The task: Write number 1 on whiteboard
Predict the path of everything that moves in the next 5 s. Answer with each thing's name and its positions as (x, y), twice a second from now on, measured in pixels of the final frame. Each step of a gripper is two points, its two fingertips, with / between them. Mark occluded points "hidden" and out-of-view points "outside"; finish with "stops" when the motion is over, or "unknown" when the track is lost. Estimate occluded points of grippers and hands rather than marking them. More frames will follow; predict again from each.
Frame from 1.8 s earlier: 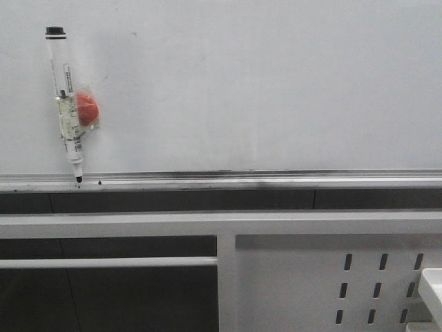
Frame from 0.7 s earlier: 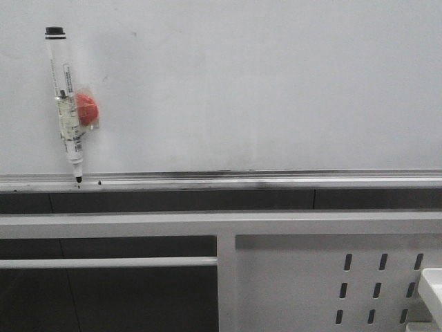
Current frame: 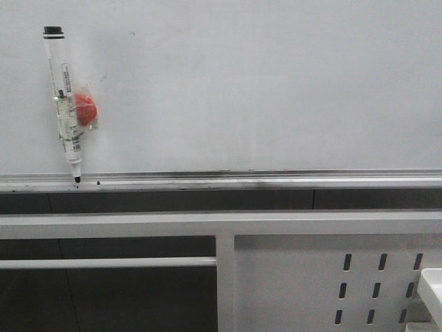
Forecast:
white marker with taped red magnet: (68, 103) (68, 103) (68, 103) (68, 103) (68, 103) (68, 103) (68, 103) (68, 103) (77, 107) (100, 116) (126, 127)
left gripper: outside outside outside (10, 92)/(0, 90) (59, 122)/(38, 117) (88, 140)/(64, 137) (87, 147)/(73, 144) (91, 146)/(79, 144) (103, 152)/(90, 149) (124, 169)/(111, 165) (146, 189)/(132, 181)

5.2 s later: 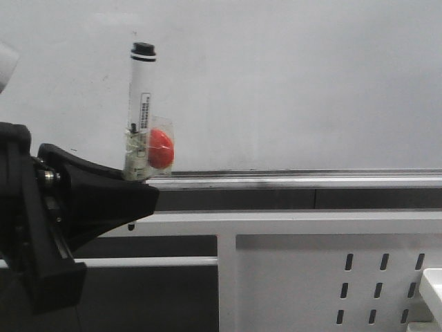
white marker with taped red magnet: (141, 133) (168, 136) (178, 136) (175, 134) (176, 132) (177, 129) (185, 108) (245, 44) (249, 0) (241, 0) (247, 0)
left gripper: (156, 201)/(139, 190) (156, 205)/(141, 178) (156, 205)/(142, 171) (156, 203)/(141, 167) (147, 206)/(134, 154) (137, 210)/(124, 138) outside outside outside outside outside
right gripper: outside (205, 71)/(224, 73) (199, 77)/(216, 78) (188, 86)/(202, 88) (187, 90)/(199, 92) (190, 89)/(202, 91) (199, 65)/(211, 68) (262, 15)/(272, 17) outside outside outside

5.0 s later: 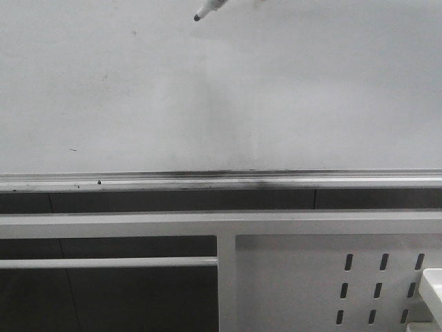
white marker with taped red magnet: (247, 0) (246, 0) (231, 68) (221, 75) (196, 105) (171, 75) (155, 75) (154, 76) (152, 76) (152, 73) (96, 56)
left gripper: outside outside outside outside outside (107, 125)/(99, 90) (131, 142)/(123, 110) (130, 144)/(121, 116) (129, 147)/(120, 120) (129, 148)/(120, 124) (95, 116)/(87, 105)
right gripper: outside outside (245, 30)/(256, 32) (234, 36)/(245, 38) (205, 62)/(217, 64) (181, 24)/(194, 27) (163, 24)/(178, 26) (162, 22)/(177, 25) (160, 20)/(176, 23) (144, 6)/(174, 4) outside

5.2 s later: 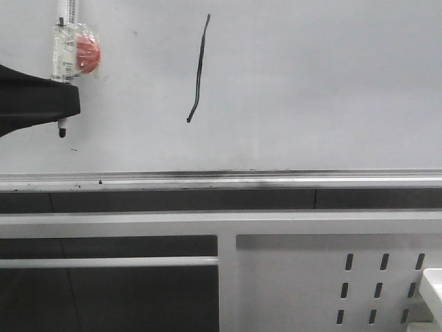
white marker with taped red magnet: (68, 47) (55, 77) (55, 91) (59, 112) (61, 122) (60, 110) (59, 106) (59, 105) (61, 104) stops
left gripper: (79, 100)/(70, 95) (84, 129)/(74, 126) (89, 141)/(79, 138) (85, 163)/(76, 160) (80, 176)/(71, 172) (81, 163)/(73, 159) (82, 159)/(73, 155) (82, 159)/(73, 155) (83, 155)/(68, 151) (77, 156)/(56, 150) (59, 177)/(36, 173)

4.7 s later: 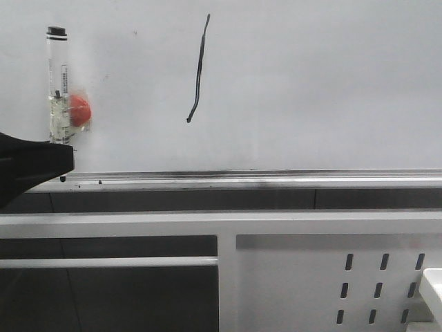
left gripper: (73, 158)/(50, 152) (51, 191)/(27, 187) (50, 221)/(29, 216) (94, 83)/(68, 77) outside outside outside outside outside outside outside

